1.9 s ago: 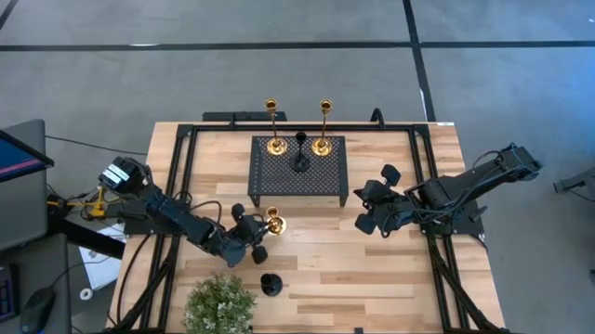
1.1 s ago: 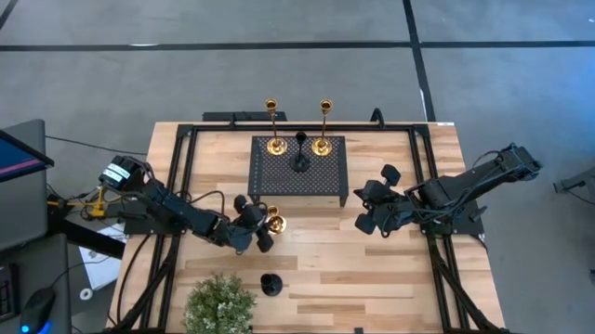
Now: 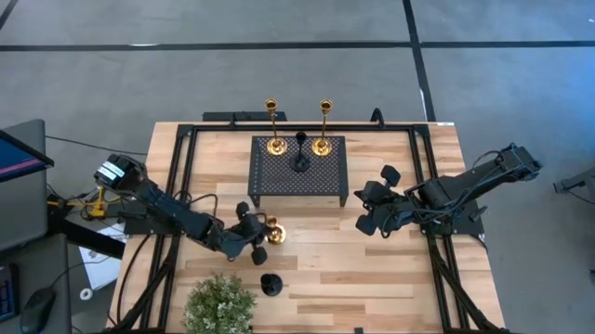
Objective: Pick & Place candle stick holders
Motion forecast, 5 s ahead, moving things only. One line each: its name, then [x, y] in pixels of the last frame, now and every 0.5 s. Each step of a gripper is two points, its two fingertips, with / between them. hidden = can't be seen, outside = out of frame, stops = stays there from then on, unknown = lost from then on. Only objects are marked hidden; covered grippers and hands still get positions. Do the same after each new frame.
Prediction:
short gold candlestick holder: [275, 231] [272, 221] [270, 207] [276, 192] [287, 184] [289, 178] [283, 174] [277, 171] [269, 169] stops
robot's left gripper: [276, 227]/[276, 228] [271, 229]/[271, 230] [267, 205]/[267, 206] [275, 188]/[275, 189] [287, 181]/[287, 182] [290, 169]/[290, 170] [281, 162]/[281, 163] [278, 162]/[278, 163] [269, 163]/[270, 164] stops

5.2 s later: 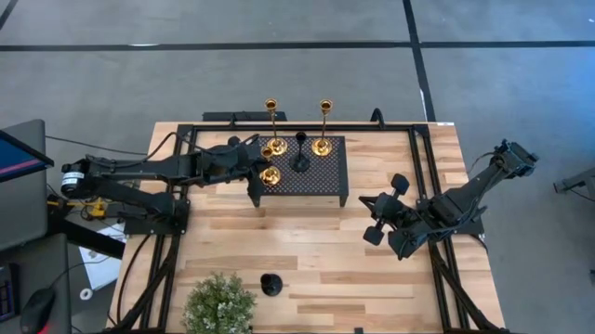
robot's left gripper: [270, 162]/[270, 162] [272, 163]/[273, 164] [271, 161]/[273, 165] [269, 159]/[272, 163] [269, 159]/[272, 163] [270, 159]/[272, 164] [268, 157]/[273, 169] [255, 171]/[257, 183] [246, 236]/[242, 241] [252, 257]/[251, 257] [259, 273]/[259, 274]

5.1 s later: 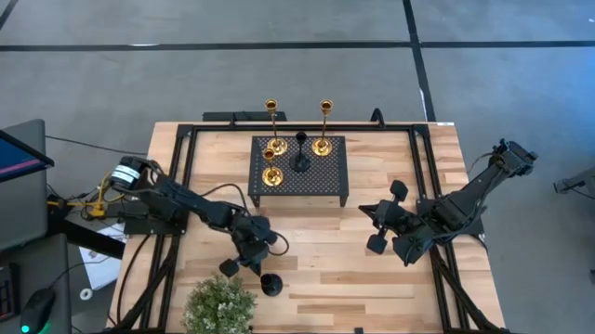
short black candlestick holder: [271, 284] [273, 283] [276, 282] [281, 281] [293, 272] [310, 257] stops
robot's left gripper: [259, 275]/[259, 276] [263, 288]/[263, 288] [268, 290]/[268, 290] [277, 287]/[277, 287] [289, 280]/[289, 280] [309, 256]/[309, 256] [312, 245]/[312, 245] [303, 249]/[303, 249] [272, 239]/[272, 239] [264, 235]/[264, 235] [264, 235]/[264, 235]
robot's right gripper: [359, 207]/[359, 207] [359, 207]/[359, 207] [359, 207]/[359, 207] [359, 207]/[359, 207] [359, 207]/[359, 207] [359, 207]/[359, 207] [359, 207]/[359, 207] [354, 218]/[354, 218] [362, 235]/[362, 235] [358, 234]/[358, 234] [360, 230]/[360, 230]

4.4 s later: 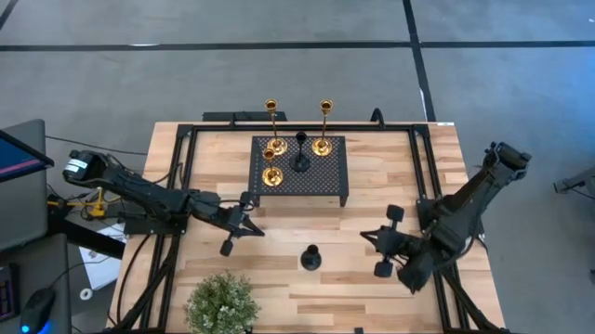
robot's left gripper: [264, 235]/[264, 235] [264, 235]/[264, 235] [258, 229]/[258, 229] [250, 227]/[250, 228] stops
robot's right gripper: [361, 234]/[361, 234] [357, 231]/[357, 231] [368, 220]/[368, 220] [366, 221]/[366, 221] [358, 224]/[358, 224] [348, 229]/[348, 229] [324, 235]/[324, 235] [316, 254]/[313, 243] [312, 263]/[308, 252] [309, 260]/[309, 258] [310, 245]/[310, 245]

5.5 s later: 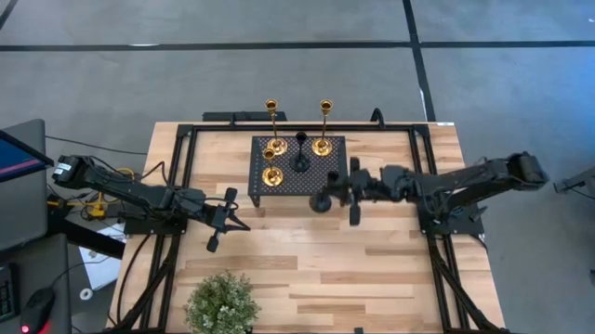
short black candlestick holder: [324, 194] [327, 178] [328, 169] stops
robot's left gripper: [249, 229]/[249, 229] [249, 229]/[249, 229] [249, 229]/[249, 229] [249, 229]/[249, 229] [249, 229]/[249, 229] [250, 229]/[250, 229] [251, 227]/[251, 227] [251, 227]/[251, 227] [247, 220]/[247, 220] [239, 209]/[239, 209] [238, 210]/[238, 210]
robot's right gripper: [322, 192]/[322, 192] [325, 165]/[325, 165] [326, 163]/[326, 163] [325, 167]/[327, 161] [335, 168]/[338, 157] [351, 181]/[352, 176] [352, 180]/[352, 180] [352, 180]/[352, 180] [354, 179]/[354, 179] [370, 177]/[370, 177] [381, 176]/[381, 176]

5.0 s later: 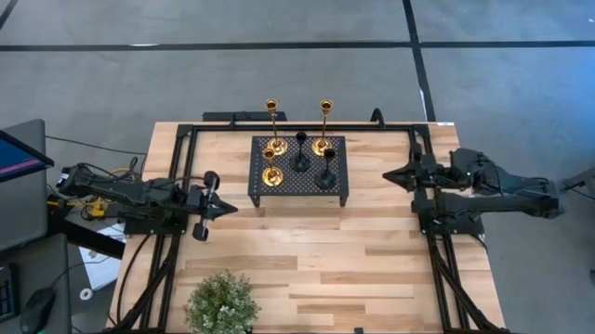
robot's left gripper: [238, 210]/[238, 210] [238, 210]/[238, 210] [238, 210]/[238, 210] [238, 212]/[238, 212] [238, 212]/[238, 212] [238, 212]/[238, 212] [238, 212]/[238, 212] [235, 203]/[235, 203] [227, 214]/[227, 214] [231, 222]/[231, 222] [235, 226]/[235, 226]
robot's right gripper: [381, 176]/[381, 176] [401, 178]/[401, 178] [401, 180]/[401, 180] [382, 188]/[382, 188] [379, 190]/[379, 190] [373, 195]/[373, 195] stops

